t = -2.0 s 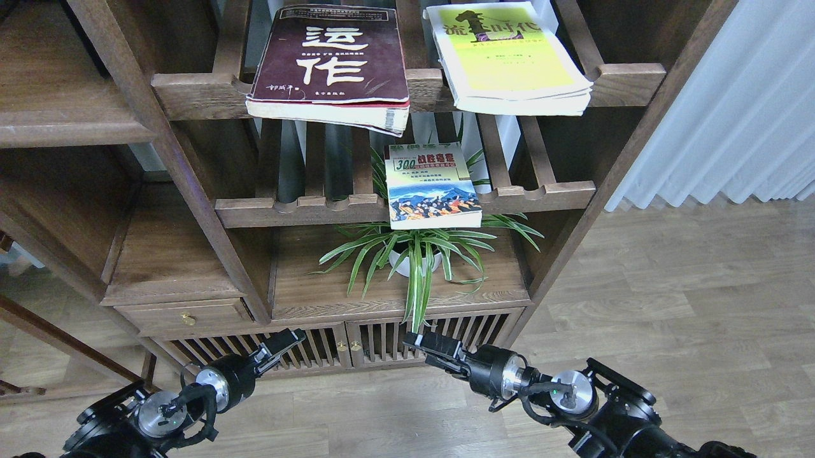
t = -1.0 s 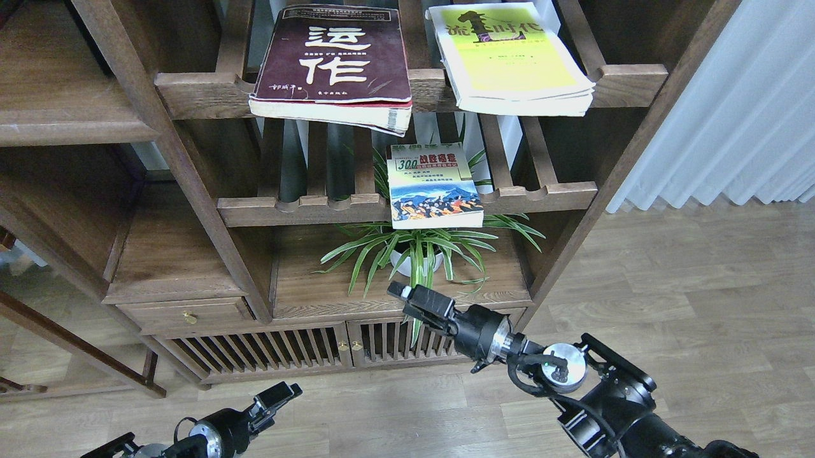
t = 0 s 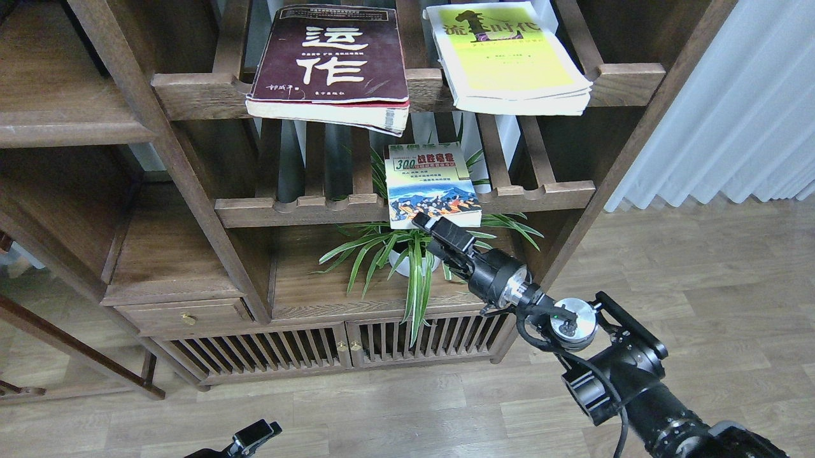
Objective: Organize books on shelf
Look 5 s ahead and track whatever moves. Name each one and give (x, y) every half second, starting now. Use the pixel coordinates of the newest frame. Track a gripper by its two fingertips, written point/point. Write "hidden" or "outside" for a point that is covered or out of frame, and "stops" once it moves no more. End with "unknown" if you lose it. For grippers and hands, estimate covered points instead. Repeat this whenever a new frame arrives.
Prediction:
small book with blue mountain cover: (433, 186) (433, 186) (431, 185) (425, 204) (412, 251) (401, 298) (401, 327) (402, 335) (401, 343) (400, 351) (400, 353)
robot's left gripper: (259, 429)/outside (257, 429)/outside (255, 427)/outside (247, 428)/outside (249, 417)/(278, 455) (300, 385)/(331, 421) (313, 377)/(349, 414) (306, 368)/(346, 405) (354, 350)/(395, 385) (360, 339)/(401, 373) (360, 323)/(399, 356)
robot's right gripper: (440, 215)/(407, 254) (465, 198)/(429, 232) (457, 193)/(429, 221) (426, 194)/(425, 195) (402, 228)/(400, 230) (404, 322)/(403, 323) (408, 345)/(407, 346) (416, 361)/(415, 362) (408, 365)/(407, 366) stops

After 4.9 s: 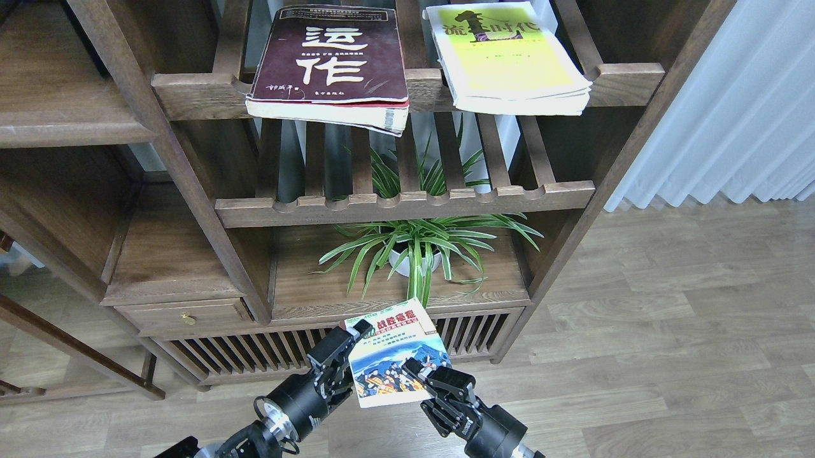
small book with blue mountain cover: (400, 354) (400, 351) (399, 344) (319, 333) (201, 332) (89, 311) (38, 194) (0, 74) (2, 46) (4, 28) hidden
robot's left gripper: (359, 326)/(399, 359) (389, 333)/(403, 346) (394, 319)/(394, 320) (389, 321)/(389, 321) (262, 348)/(262, 348) (86, 290)/(86, 290) outside outside outside outside outside
robot's right gripper: (404, 368)/(403, 369) (401, 371)/(400, 372) (402, 370)/(399, 372) (411, 377)/(378, 423) (424, 385)/(393, 428) (427, 376)/(396, 418) (429, 374)/(398, 417) stops

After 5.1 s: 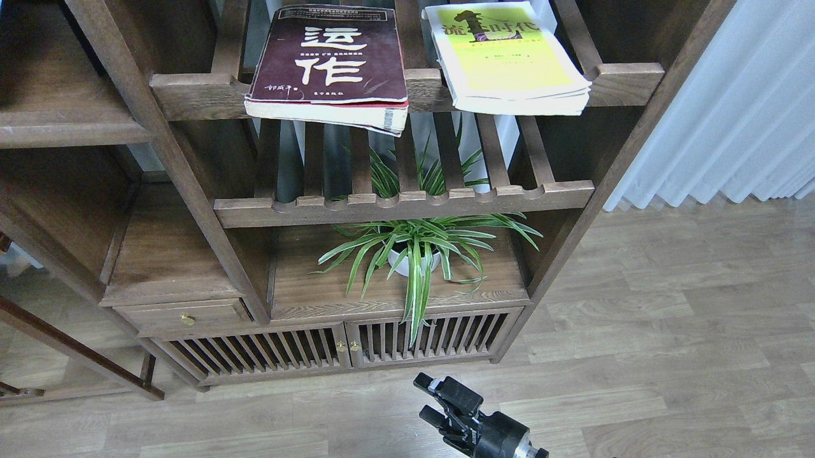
small book with blue mountain cover: hidden (11, 32) (26, 42) (18, 51) (19, 61) stops
robot's left gripper: outside outside outside outside outside outside (21, 217)/(26, 284) (205, 340)/(219, 395) (233, 367)/(249, 420) (222, 368)/(238, 420) (213, 377)/(230, 428)
robot's right gripper: (434, 377)/(403, 418) (434, 380)/(403, 421) (435, 383)/(404, 424) (436, 384)/(405, 425) (435, 384)/(404, 426) (436, 383)/(405, 424) (435, 377)/(404, 418) (425, 286)/(391, 328) (504, 191)/(460, 232) (540, 119)/(490, 156) (546, 76)/(496, 113)

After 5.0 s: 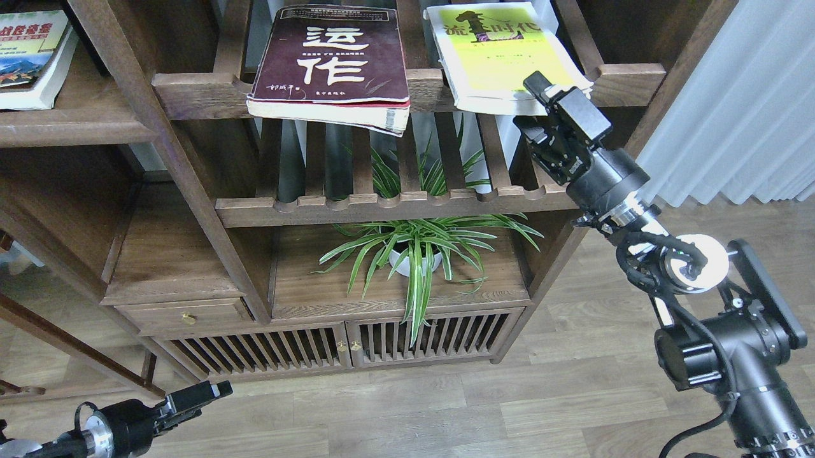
yellow-green book: (507, 59) (512, 53) (520, 46) (534, 58) (537, 186) (442, 313) (403, 320) (400, 323) (401, 323) (407, 314) (398, 314)
robot's left gripper: (213, 377)/(230, 428) (211, 378)/(228, 429) (208, 383)/(225, 435) (200, 381)/(218, 432) (205, 379)/(224, 429) (261, 318)/(295, 362) (310, 328)/(346, 376) (369, 314)/(410, 359) (364, 289)/(406, 324) (384, 290)/(428, 327) (347, 285)/(393, 315)
robot's right gripper: (546, 76)/(496, 113) (538, 69)/(498, 100) (520, 50)/(519, 51) (558, 79)/(558, 80) (560, 268)/(560, 268) (459, 317)/(459, 317) (418, 329)/(417, 329) (414, 331)/(414, 331) (408, 334)/(408, 334) stops

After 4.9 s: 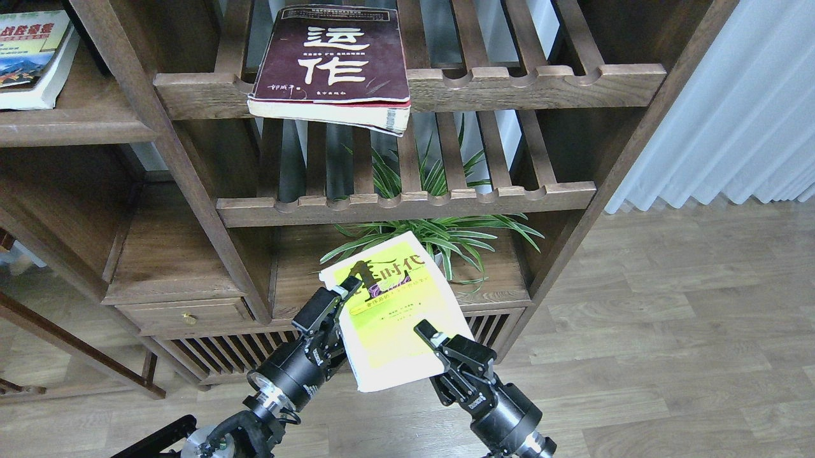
yellow-green book: (397, 312) (400, 320) (401, 318) (404, 317) (405, 317) (404, 316) (396, 307) (372, 311) (265, 359) (132, 284) (36, 172)
robot's left gripper: (349, 283)/(395, 313) (364, 292)/(411, 324) (344, 296)/(391, 323) (342, 300)/(390, 327) (362, 290)/(409, 317) (376, 284)/(398, 296) (380, 278)/(380, 279) (355, 286)/(355, 287) (245, 331)/(245, 331) (101, 249)/(101, 250) outside
robot's right gripper: (410, 330)/(410, 330) (406, 333)/(406, 333) (416, 328)/(416, 329) (423, 330)/(423, 330) (423, 329)/(422, 330) (421, 329)/(421, 329) (419, 329)/(417, 330) (427, 362)/(391, 408) (428, 377)/(394, 423) stops

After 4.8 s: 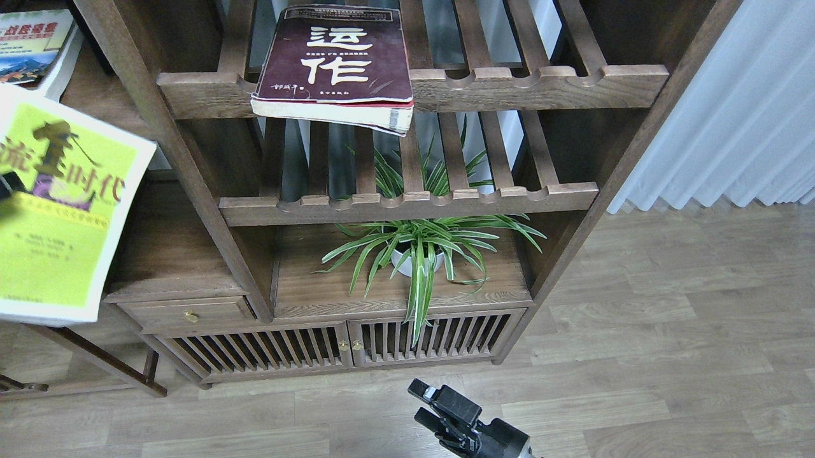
yellow-green book: (53, 206) (0, 99) hidden hidden (0, 70) (10, 59) (24, 58) (28, 69) stops
robot's left gripper: (15, 153)/(16, 154) outside outside outside outside outside outside outside outside outside outside
robot's right gripper: (430, 380)/(398, 425) (431, 377)/(399, 422) (430, 375)/(399, 421) (430, 376)/(399, 422) (430, 379)/(399, 425) (431, 382)/(399, 428) (431, 382)/(400, 428) (432, 383)/(401, 429) (433, 382)/(402, 427) (433, 375)/(402, 420) (436, 359)/(403, 403)

